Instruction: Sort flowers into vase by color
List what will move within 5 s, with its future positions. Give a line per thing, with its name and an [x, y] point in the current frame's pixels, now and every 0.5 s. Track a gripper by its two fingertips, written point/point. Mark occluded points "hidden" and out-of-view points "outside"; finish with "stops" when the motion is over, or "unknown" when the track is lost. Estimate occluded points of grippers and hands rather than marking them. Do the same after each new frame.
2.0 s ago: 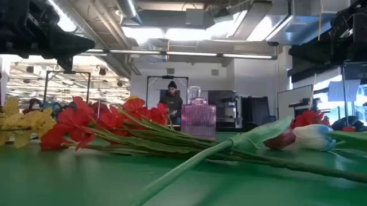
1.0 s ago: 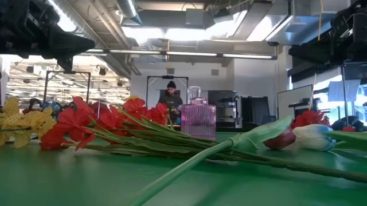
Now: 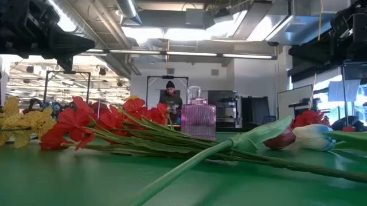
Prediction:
robot's right gripper: [289, 55]/[289, 55] [289, 55]/[289, 55] [289, 55]/[289, 55] [289, 55]/[289, 55] [289, 55]/[289, 55] [289, 55]/[289, 55] [289, 55]/[289, 55] [289, 55]/[289, 55] [289, 55]/[289, 55] [289, 50]/[289, 50] [288, 16]/[288, 16]

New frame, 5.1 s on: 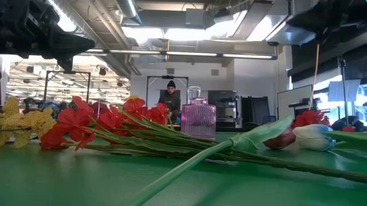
red blossom flower sprig: [324, 123] [324, 123] [324, 123] [324, 123] [324, 123] [323, 123] [321, 124] [305, 123] [275, 122] [264, 123] [264, 123]
robot's right gripper: [284, 28]/[284, 28] [273, 42]/[273, 42] [269, 53]/[269, 53] [300, 86]/[302, 88] [320, 105]/[327, 108] [335, 135]/[347, 138] [330, 139]/[340, 142] [326, 137]/[327, 137] [297, 100]/[297, 100] [289, 86]/[290, 88] [290, 120]/[298, 123]

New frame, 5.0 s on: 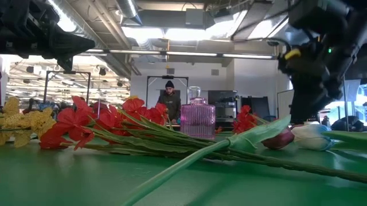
red blossom flower sprig: [264, 123] [264, 123] [255, 124] [248, 71] [222, 19] [200, 5] [188, 10] [182, 20] [168, 42] [157, 35] [155, 35]
robot's right gripper: [290, 120]/[298, 123] [295, 144]/[303, 142] [300, 137]/[301, 137] [267, 76]/[268, 76] [218, 12]/[218, 12] [196, 3]/[196, 4] [188, 35]/[188, 35] [186, 43]/[186, 43] [190, 66]/[194, 69] [220, 51]/[224, 56] [242, 50]/[246, 57]

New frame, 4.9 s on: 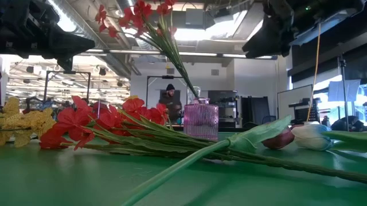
dark red tulip with green leaves: [230, 146] [230, 146] [230, 146] [230, 146] [230, 146] [230, 146] [230, 146] [230, 146] [230, 146] [251, 110] [287, 51]
robot's left gripper: [94, 44]/[94, 44] [94, 44]/[94, 44] outside outside outside [183, 50]/[183, 50] [213, 75]/[224, 62] [253, 96]/[275, 90] [225, 119]/[245, 115] [217, 149]/[238, 150] [245, 122]/[248, 121]
robot's right gripper: [243, 50]/[246, 57] [250, 44]/[249, 53] [253, 41]/[252, 49] [251, 42]/[252, 48] [250, 44]/[252, 47] [251, 46]/[253, 48] [259, 54]/[260, 58] [273, 56]/[272, 61] [278, 57]/[276, 63] stops

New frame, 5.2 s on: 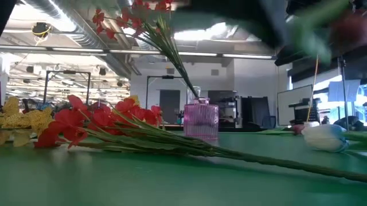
dark red tulip with green leaves: [301, 27] hidden hidden hidden hidden hidden hidden hidden [272, 7] [151, 64] [77, 136]
robot's left gripper: [277, 35]/[279, 34] outside outside outside outside outside outside outside outside outside outside
robot's right gripper: [278, 57]/[276, 63] [269, 23]/[265, 35] outside outside outside outside outside outside outside outside [256, 0]/[253, 5]

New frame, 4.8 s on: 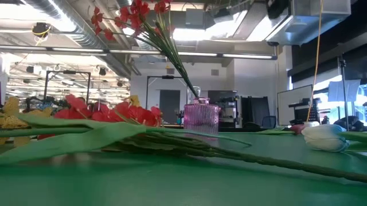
dark red tulip with green leaves: [77, 136] [77, 136] [76, 127] [74, 116] [72, 104] [155, 5] [275, 8] stops
robot's right gripper: outside [257, 43]/[246, 50] [210, 94]/[201, 91] [206, 145]/[198, 137] [202, 122]/[201, 121] [232, 25]/[232, 26] outside outside outside outside outside

